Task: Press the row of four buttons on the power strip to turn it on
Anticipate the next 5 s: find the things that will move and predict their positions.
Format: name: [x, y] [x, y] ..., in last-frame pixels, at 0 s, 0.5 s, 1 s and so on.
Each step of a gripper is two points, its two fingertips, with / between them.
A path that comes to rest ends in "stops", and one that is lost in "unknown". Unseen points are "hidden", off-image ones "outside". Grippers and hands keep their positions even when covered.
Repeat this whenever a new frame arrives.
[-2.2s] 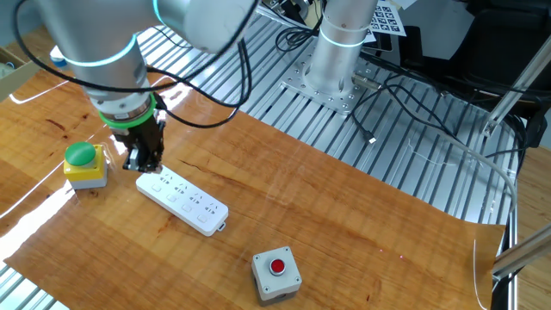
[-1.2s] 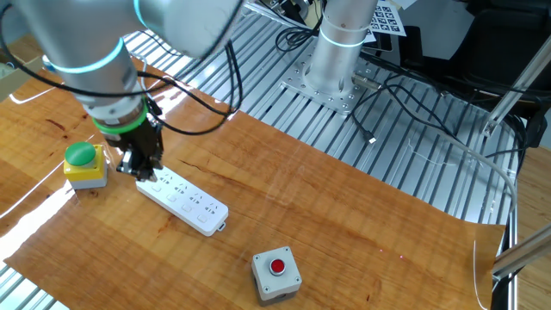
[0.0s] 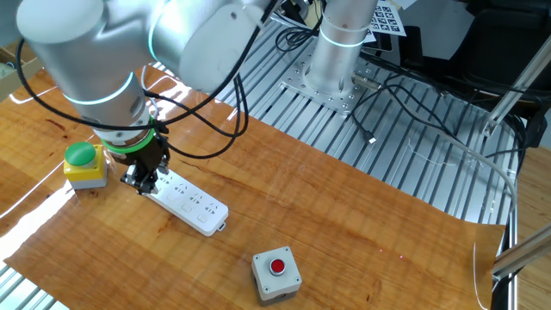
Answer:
gripper: [155, 190]/[163, 175] [154, 191]/[163, 176] [155, 191]/[163, 175] [157, 187]/[162, 178] [157, 187]/[161, 179] [154, 191]/[162, 176] [153, 187]/[162, 172] [151, 185]/[162, 165] [156, 185]/[168, 164] stops

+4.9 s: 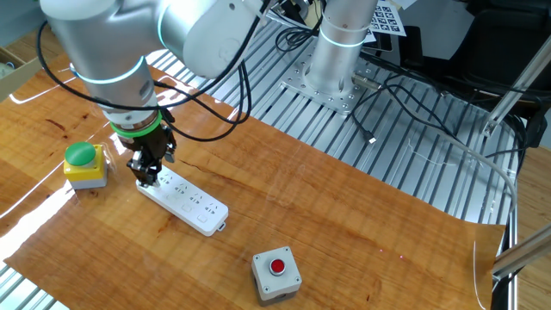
gripper: [157, 183]/[170, 162] [157, 184]/[170, 163] [158, 187]/[171, 166] [158, 182]/[171, 162] [164, 185]/[177, 165] [174, 189]/[188, 168] [177, 190]/[191, 170] stops

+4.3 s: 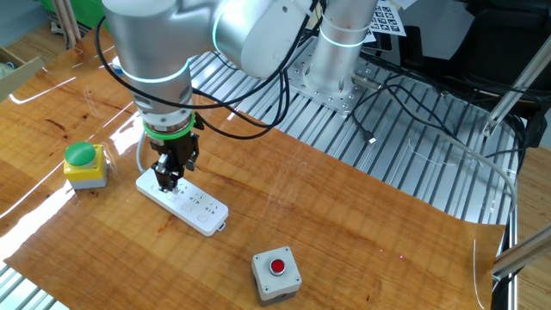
gripper: [176, 190]/[190, 170] [176, 192]/[190, 172] [175, 193]/[190, 173] [175, 192]/[190, 173] [176, 192]/[191, 173] [173, 195]/[193, 169] [174, 196]/[193, 170] [174, 197]/[193, 171] [175, 202]/[193, 176] [173, 201]/[192, 175] [175, 196]/[195, 169]

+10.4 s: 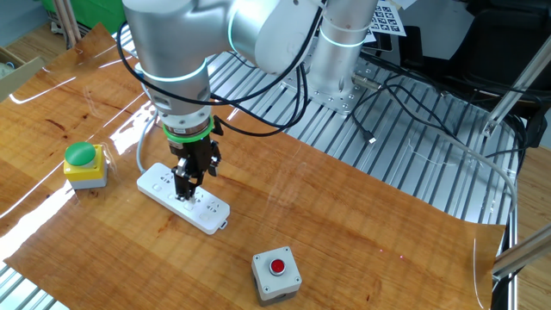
gripper: [193, 201]/[213, 176] [193, 202]/[213, 177] [192, 202]/[212, 177] [192, 203]/[212, 178] [192, 208]/[212, 183] [193, 205]/[214, 179] [198, 209]/[225, 176] [204, 213]/[231, 181] stops

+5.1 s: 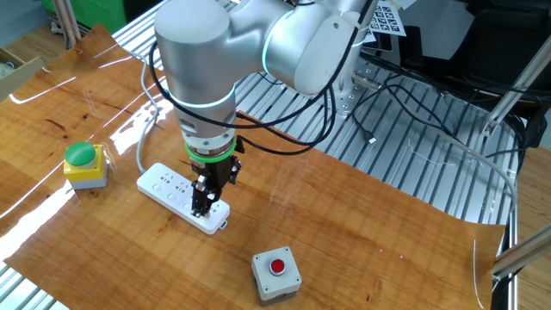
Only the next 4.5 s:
gripper: [207, 215]/[232, 183] [206, 216]/[232, 183] [206, 216]/[232, 183] [206, 219]/[231, 187] [207, 215]/[232, 185] [206, 215]/[230, 183] [206, 214]/[231, 182] [206, 215]/[231, 183] [206, 215]/[231, 183] [210, 196]/[227, 167]

